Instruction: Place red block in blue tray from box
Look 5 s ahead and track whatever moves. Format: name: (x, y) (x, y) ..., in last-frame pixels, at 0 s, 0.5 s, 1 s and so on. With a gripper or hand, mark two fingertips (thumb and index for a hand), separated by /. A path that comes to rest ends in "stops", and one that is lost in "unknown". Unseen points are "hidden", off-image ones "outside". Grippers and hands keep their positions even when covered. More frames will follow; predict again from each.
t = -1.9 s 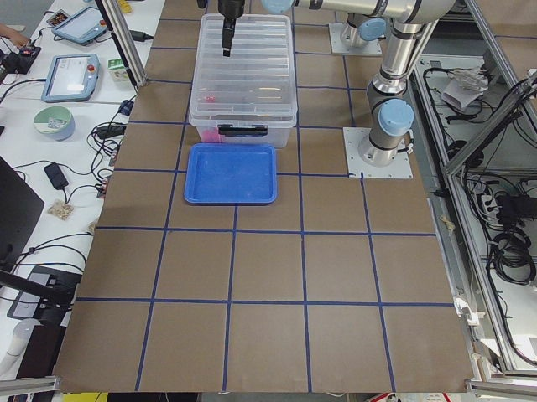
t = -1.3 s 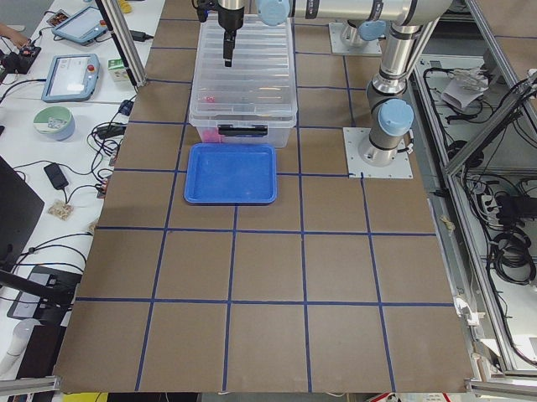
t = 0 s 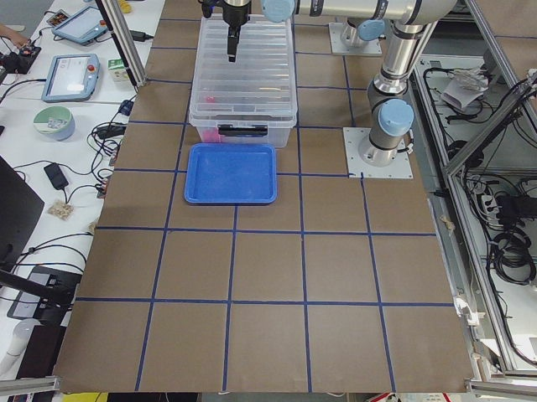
clear plastic box lid: (244, 66) (245, 55) (246, 44) (246, 37) (247, 32) stops
human hand: (28, 42)/(26, 48) (28, 42)/(26, 48) (28, 42)/(26, 48) (28, 42)/(26, 48) (28, 42)/(26, 48) (28, 42)/(26, 48) (28, 42)/(26, 48) (28, 40)/(28, 45) (29, 36)/(31, 39) (30, 33)/(35, 32) (30, 31)/(37, 29)
robot's left gripper: (232, 63)/(234, 46) (234, 64)/(236, 47) (238, 62)/(240, 45) (239, 68)/(240, 51) (246, 89)/(249, 73) (247, 109)/(251, 93) (252, 116)/(253, 100) (255, 123)/(255, 106) (257, 129)/(256, 113) (257, 133)/(255, 118) (254, 134)/(253, 121)
robot's right gripper: (248, 20)/(246, 7) (250, 17)/(247, 3) (247, 7)/outside outside outside outside outside outside stops

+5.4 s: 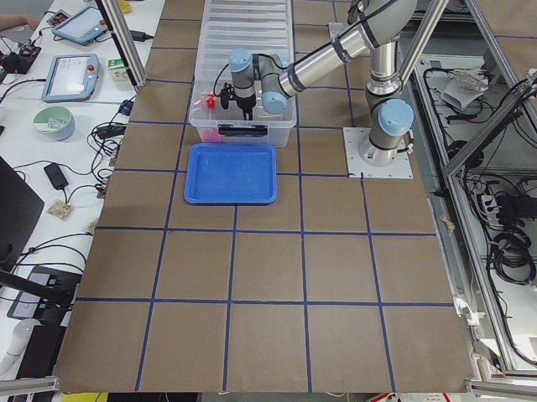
clear plastic box lid: (247, 32) (247, 32) (247, 32) (247, 32) (247, 32) (247, 32) (247, 32) (247, 33) (246, 42) (245, 49) (245, 54)
red block: hidden hidden hidden (234, 149) (234, 162) (233, 175) stops
robot's left gripper: (250, 130)/(250, 124) (241, 112)/(241, 106) (232, 116)/(233, 109) (230, 157)/(232, 149) (230, 178)/(231, 170) (230, 181)/(232, 172) (221, 163)/(224, 143) (221, 94)/(227, 76) (235, 51)/(242, 36) (243, 47)/(250, 32) (246, 57)/(251, 41)
robot's right gripper: outside outside outside outside outside outside outside outside outside (252, 12)/(251, 2) (251, 16)/(250, 6)

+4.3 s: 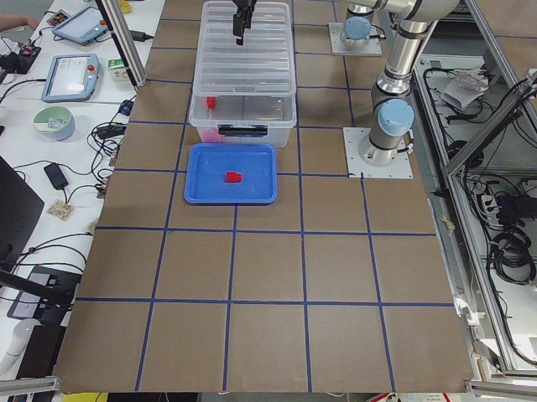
clear plastic box lid: (245, 47) (245, 52) (244, 56) stops
human hand: (30, 30)/(38, 28) (30, 30)/(38, 28) (30, 30)/(38, 28) (30, 30)/(38, 28) (30, 30)/(38, 28) (30, 30)/(38, 28) (32, 29)/(39, 26) (36, 25)/(43, 18) (33, 28)/(40, 24) stops
robot's left gripper: (240, 46)/(247, 31) (245, 53)/(251, 37) (248, 59)/(253, 42) (248, 60)/(252, 44) (250, 65)/(254, 48) stops
robot's right gripper: (253, 5)/outside (251, 15)/(251, 6) (250, 14)/(249, 3) outside outside stops

